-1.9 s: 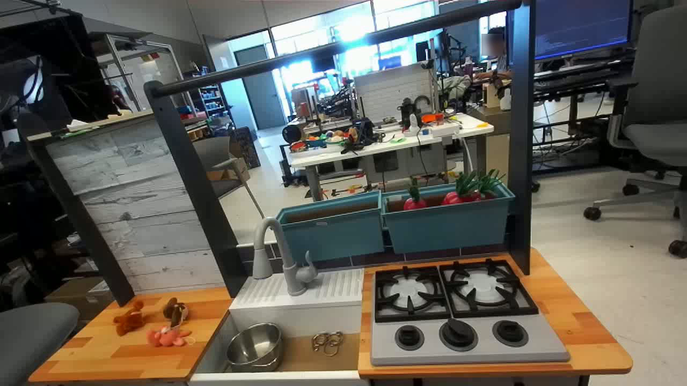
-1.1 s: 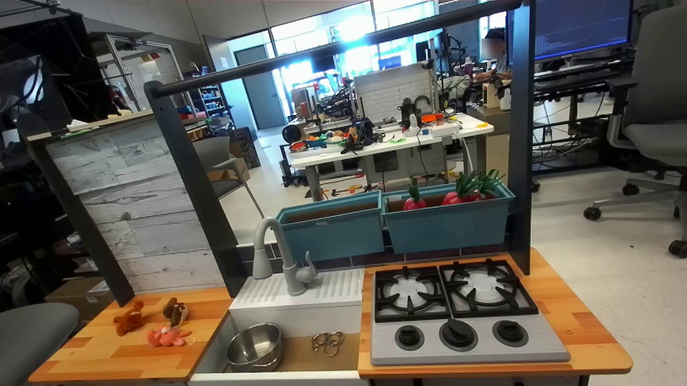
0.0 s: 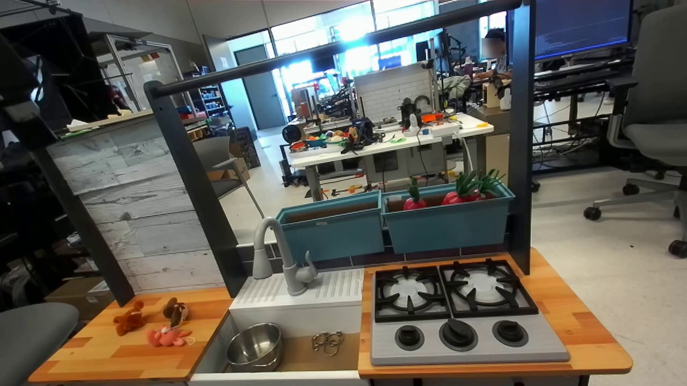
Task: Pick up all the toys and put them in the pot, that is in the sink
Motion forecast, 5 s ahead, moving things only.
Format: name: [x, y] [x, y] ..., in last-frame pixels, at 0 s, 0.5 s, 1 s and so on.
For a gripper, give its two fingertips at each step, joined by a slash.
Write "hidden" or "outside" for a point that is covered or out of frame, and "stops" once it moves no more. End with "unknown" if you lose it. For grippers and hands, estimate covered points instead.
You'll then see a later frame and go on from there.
gripper: [45, 145]/outside [37, 148]/outside [75, 233]/[36, 237] [122, 257]/[93, 259] [129, 270]/[102, 270] [129, 270]/[102, 270] [129, 270]/[102, 270] [119, 283]/[85, 281] [155, 267]/[129, 264] [141, 304]/[113, 305] [146, 306]/[119, 305]

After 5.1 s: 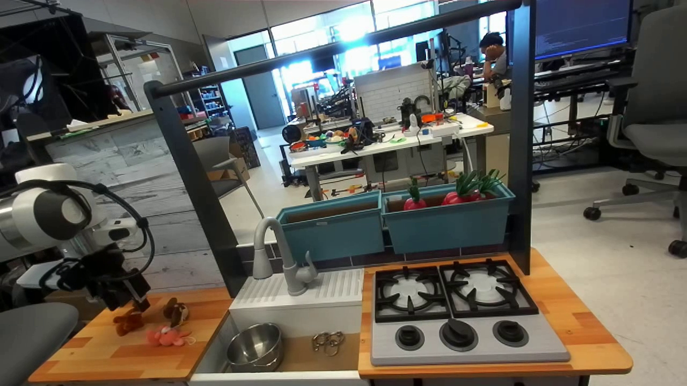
reddish-brown plush toy: [130, 320] [130, 320] [135, 314] [134, 296] [164, 296] [223, 314] [250, 320] [249, 315] [257, 336] [261, 347] [261, 347]
gripper: [146, 309]/[118, 308] [131, 334]/[112, 334] [133, 323]/[131, 323] [131, 314]/[130, 314] [151, 289]/[150, 289] [212, 331]/[211, 331] [262, 337]/[261, 336] [248, 321]/[247, 320] [243, 323]/[236, 319] [213, 287]/[193, 286] [203, 285]/[182, 285]

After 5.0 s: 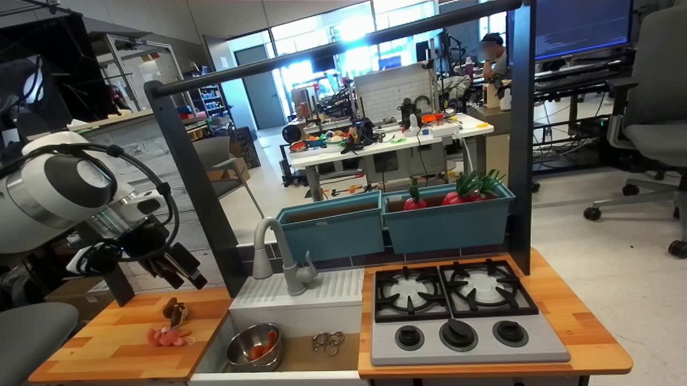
dark brown and white plush toy: [175, 312] [175, 312] [180, 311] [191, 305] [191, 300] [195, 293] [218, 298] [244, 321] [251, 331] [252, 343] [252, 346]
gripper: [203, 285]/[182, 285] [181, 300]/[161, 298] [190, 315]/[171, 312] [190, 313]/[173, 310] [191, 311]/[185, 309] [191, 303]/[188, 303] [214, 311]/[212, 310] [243, 337]/[241, 336] [243, 334]/[234, 330] [207, 314]/[190, 308] [172, 326]/[154, 317]

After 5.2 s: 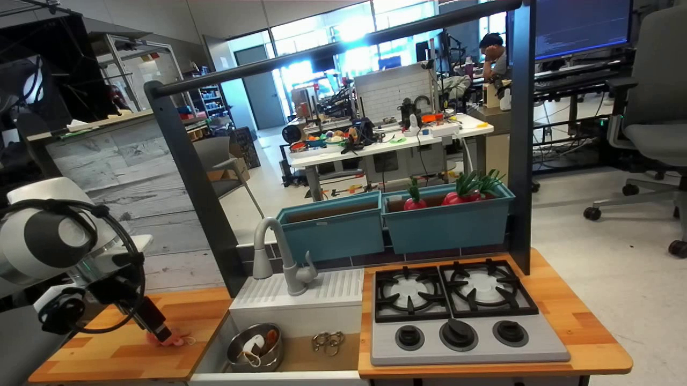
pink plush toy: [167, 337] [178, 328] [189, 323] [193, 323] [193, 323] [190, 325] [203, 318] [220, 308] [241, 324] [250, 335] [250, 336]
gripper: [167, 337]/[149, 326] [169, 343]/[160, 337] [161, 334]/[161, 334] [172, 318]/[163, 315] [206, 315]/[190, 311] [200, 330]/[187, 324] [197, 330]/[193, 328] [221, 314]/[219, 313] [249, 320]/[248, 318] [247, 320]/[240, 312] [225, 298]/[213, 285]

